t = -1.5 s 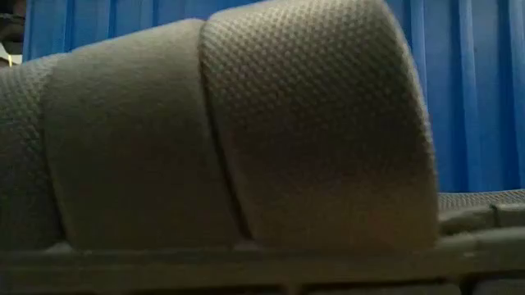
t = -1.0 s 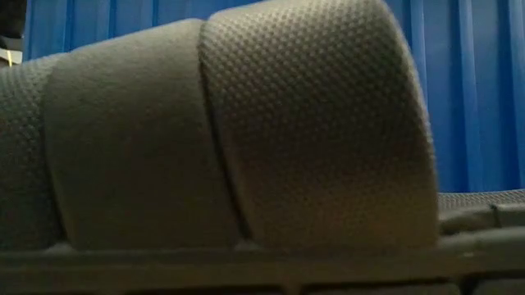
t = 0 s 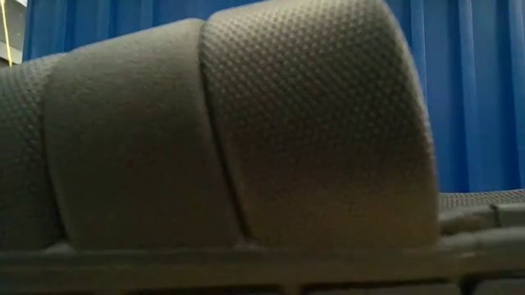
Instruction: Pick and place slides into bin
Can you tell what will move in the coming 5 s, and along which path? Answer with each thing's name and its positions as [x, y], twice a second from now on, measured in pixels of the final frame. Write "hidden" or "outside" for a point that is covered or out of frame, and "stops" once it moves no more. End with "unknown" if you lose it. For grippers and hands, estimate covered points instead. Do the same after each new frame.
blue plastic bin: [287, 107] [287, 107] [287, 107] [287, 107] [287, 107] [287, 107] [287, 107] [292, 107] [299, 107] stops

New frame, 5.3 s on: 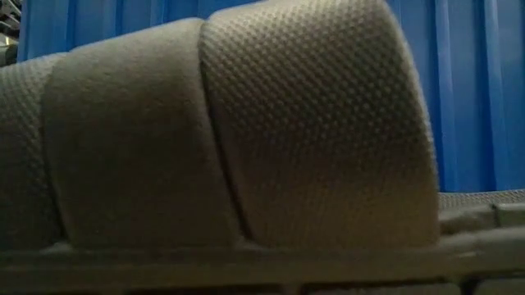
blue plastic bin: [299, 107] [299, 107] [299, 107] [305, 107] [305, 107] [305, 107] [305, 107] [305, 107] [305, 107] [305, 107] [311, 107]

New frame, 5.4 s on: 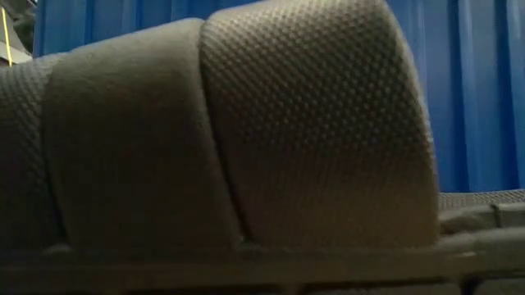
blue plastic bin: [316, 107] [316, 107] [317, 107] [322, 107] [326, 107] stops

